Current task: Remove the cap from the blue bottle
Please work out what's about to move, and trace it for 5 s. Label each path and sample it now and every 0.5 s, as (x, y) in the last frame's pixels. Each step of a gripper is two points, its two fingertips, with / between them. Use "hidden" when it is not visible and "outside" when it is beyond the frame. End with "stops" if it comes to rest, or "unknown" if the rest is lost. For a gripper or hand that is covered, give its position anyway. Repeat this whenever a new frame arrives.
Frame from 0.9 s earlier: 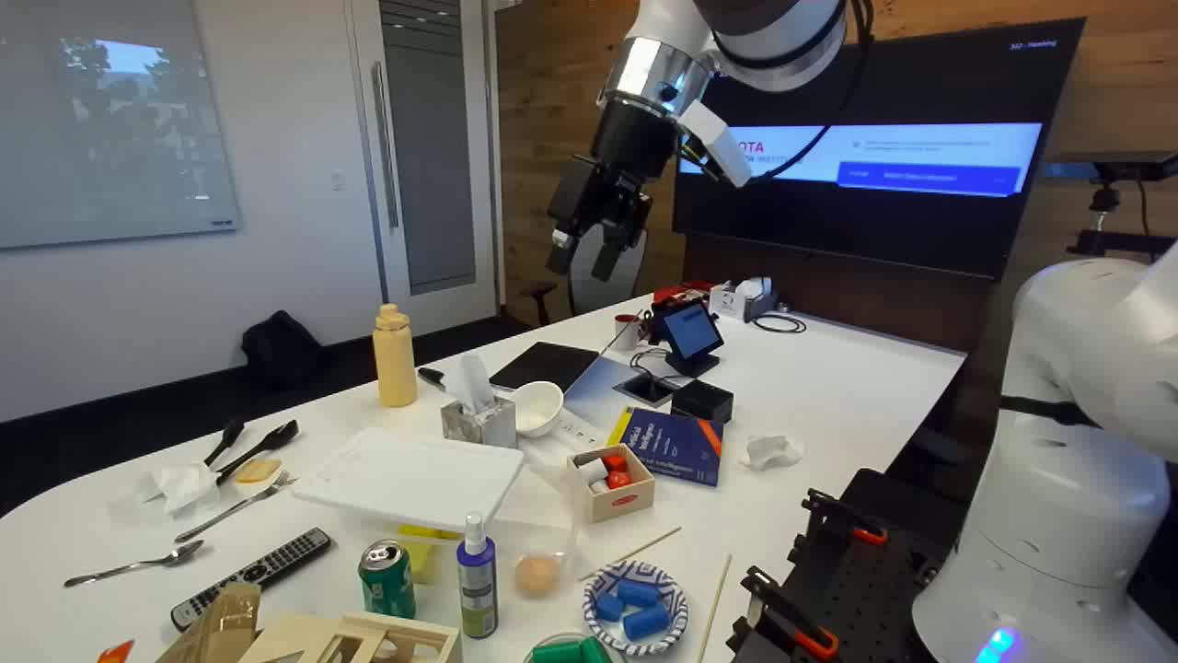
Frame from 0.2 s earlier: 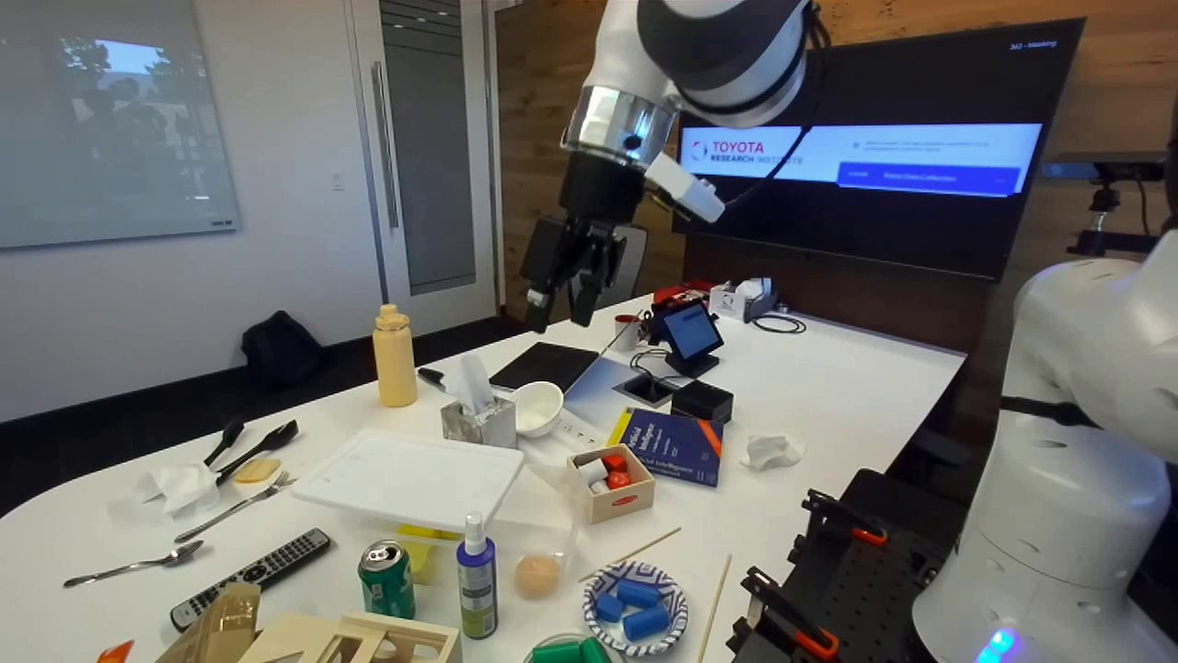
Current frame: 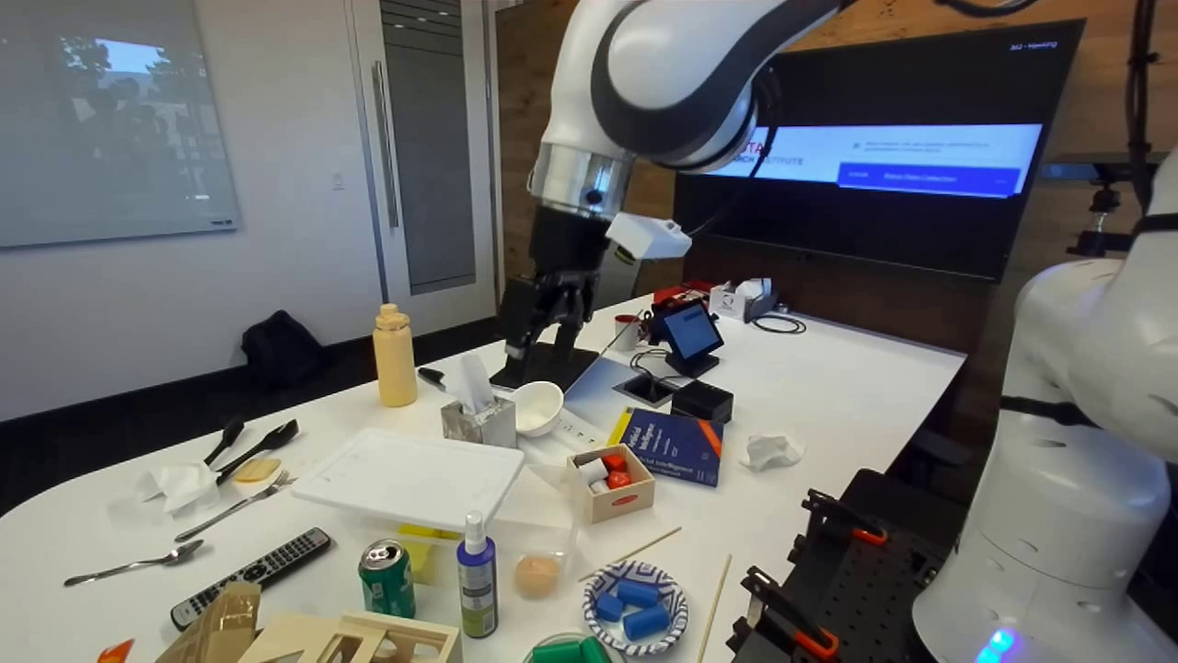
clear plastic cap: (475, 530) (475, 530) (475, 530) (475, 530) (475, 530) (475, 530) (474, 531) (467, 535) (461, 524) (441, 494) (464, 549)
gripper: (556, 358)/(515, 376) (535, 416)/(493, 446) (527, 445)/(484, 482) (504, 474)/(459, 521) (501, 484)/(456, 528) (493, 497)/(445, 536) (479, 512)/(445, 536) (469, 520)/(455, 530) (462, 506)/(447, 516) (442, 482)/(427, 491) (459, 539)/(444, 552)

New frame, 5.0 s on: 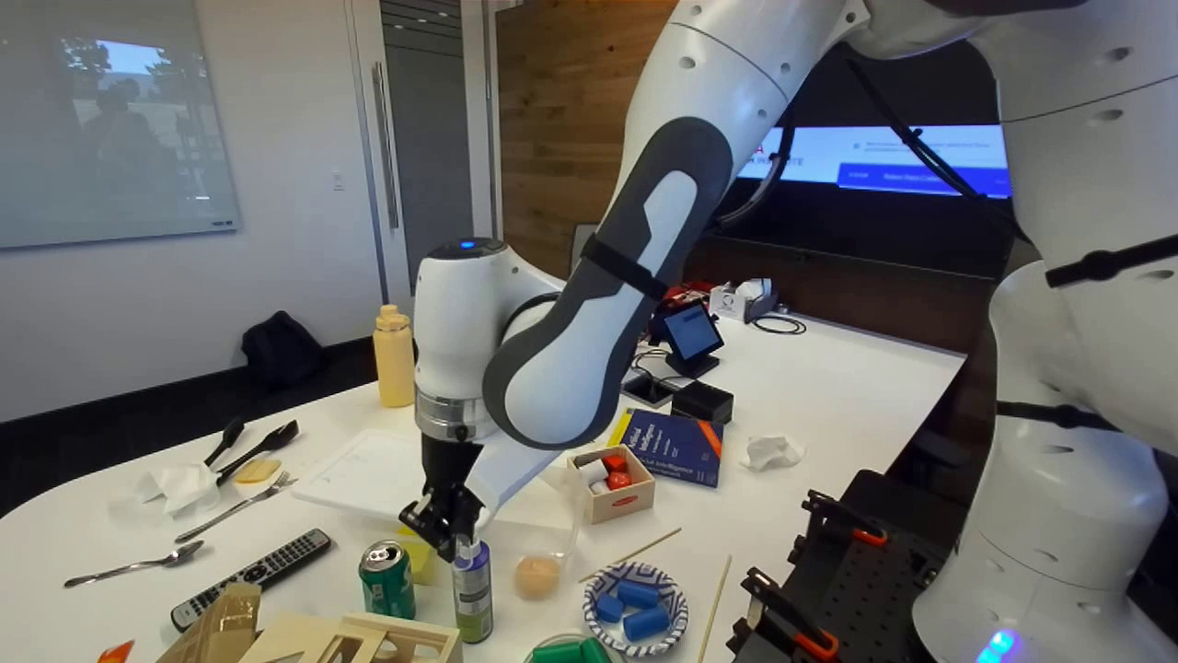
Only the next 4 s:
clear plastic cap: (464, 549) (496, 604) (499, 637) (496, 648) hidden hidden hidden hidden hidden
gripper: (459, 539)/(444, 552) (500, 592)/(486, 606) (501, 622)/(487, 635) (497, 631)/(483, 643) (502, 640)/(486, 652) (510, 620)/(464, 654) (503, 610)/(445, 651) (504, 561)/(447, 602) (501, 490)/(442, 525)

